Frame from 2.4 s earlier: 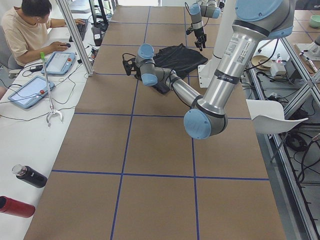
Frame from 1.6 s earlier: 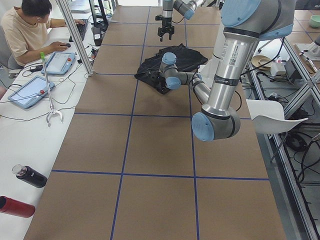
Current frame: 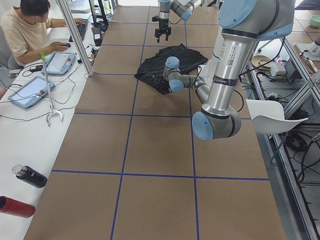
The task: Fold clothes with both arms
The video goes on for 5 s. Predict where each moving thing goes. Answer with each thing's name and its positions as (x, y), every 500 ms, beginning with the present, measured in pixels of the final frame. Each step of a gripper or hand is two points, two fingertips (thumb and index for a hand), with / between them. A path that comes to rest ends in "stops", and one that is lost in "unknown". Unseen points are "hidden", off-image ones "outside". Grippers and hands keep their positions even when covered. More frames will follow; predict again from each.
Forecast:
black shirt: (171, 66) (166, 66) (161, 66) (151, 69) (145, 72) stops
robot's left gripper: (164, 94)/(162, 90) (157, 90)/(157, 89) (135, 82)/(135, 82) (113, 83)/(113, 83) (107, 83)/(107, 82) (108, 88)/(111, 80) (119, 96)/(122, 85) (124, 106)/(128, 94) (126, 111)/(130, 99) stops
robot's right gripper: (159, 42)/(167, 41) (159, 42)/(167, 41) (158, 41)/(166, 40) (155, 40)/(163, 39) (153, 42)/(161, 41) (155, 48)/(162, 47) (163, 55)/(167, 51) (173, 59)/(171, 53) (176, 60)/(172, 56) (177, 62)/(174, 58) (176, 63)/(174, 60)

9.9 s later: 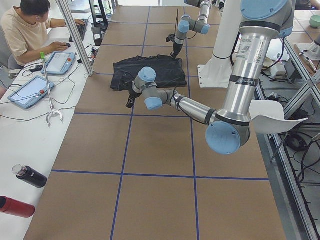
hand on the right: (81, 24)/(85, 23) (81, 24)/(85, 23) (81, 24)/(85, 23) (81, 24)/(85, 23) (81, 24)/(85, 23) (81, 24)/(85, 23) (81, 24)/(85, 23) (81, 24)/(85, 23) (80, 24)/(84, 23) (70, 23)/(73, 21) (53, 18)/(55, 16)
robot's left gripper: (127, 106)/(131, 94) (128, 104)/(131, 92) (142, 94)/(139, 81) (168, 89)/(163, 78) (182, 87)/(176, 78) (189, 86)/(184, 79) (191, 85)/(187, 79) (191, 86)/(187, 80) (190, 85)/(187, 81) (190, 84)/(188, 81) (187, 81)/(187, 81)
robot's right gripper: (174, 59)/(174, 59) (174, 57)/(174, 57) (175, 55)/(175, 55) (175, 55)/(176, 54) (177, 54)/(177, 53) stops

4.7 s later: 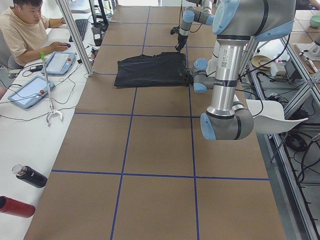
black shirt: (152, 71) (153, 70) (153, 69) (152, 68) (148, 70) (143, 71) (141, 71) (140, 71) stops
hand on the left: (65, 43)/(69, 44) (61, 41)/(65, 43) (57, 39)/(62, 41) (50, 41)/(56, 43) (42, 49)/(46, 50) (33, 56)/(36, 58) (29, 51)/(32, 53) (28, 40)/(31, 42) (28, 29)/(30, 31) (27, 23)/(30, 25) (26, 21)/(29, 24)
hand on the right: (66, 23)/(69, 21) (47, 16)/(48, 13) (28, 9)/(27, 5) (17, 7)/(15, 3) (14, 10)/(12, 6) (12, 14)/(9, 10) (14, 15)/(12, 11) (19, 14)/(18, 10) (24, 13)/(24, 9) stops
robot's left gripper: (188, 83)/(188, 82) (187, 80)/(187, 80) (189, 70)/(189, 70) (182, 59)/(182, 59) (159, 61)/(159, 61) (143, 64)/(143, 64) (128, 70)/(128, 70) (109, 81)/(108, 75) (110, 83)/(108, 72) (115, 89)/(118, 77) (117, 109)/(125, 98)
robot's right gripper: (178, 53)/(179, 53) (178, 53)/(179, 53) (180, 50)/(180, 50) (176, 45)/(176, 45) (161, 46)/(161, 46) (149, 47)/(150, 47) (139, 52)/(139, 52) (123, 53)/(127, 51) (122, 49)/(128, 46) (127, 37)/(131, 32) (135, 19)/(137, 14)

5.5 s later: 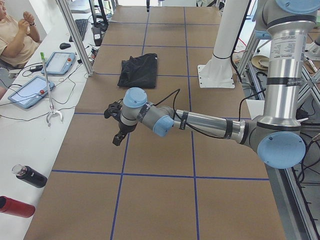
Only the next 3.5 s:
robot's left gripper: (118, 144)/(129, 132) (133, 157)/(141, 141) (134, 154)/(143, 139) (135, 156)/(143, 141) (135, 160)/(143, 144) (133, 158)/(141, 142) stops
robot's right gripper: (149, 11)/(149, 7) (151, 11)/(151, 7) (153, 13)/(153, 8) (156, 11)/(155, 7) (156, 11)/(155, 7) (156, 8)/(155, 4) stops

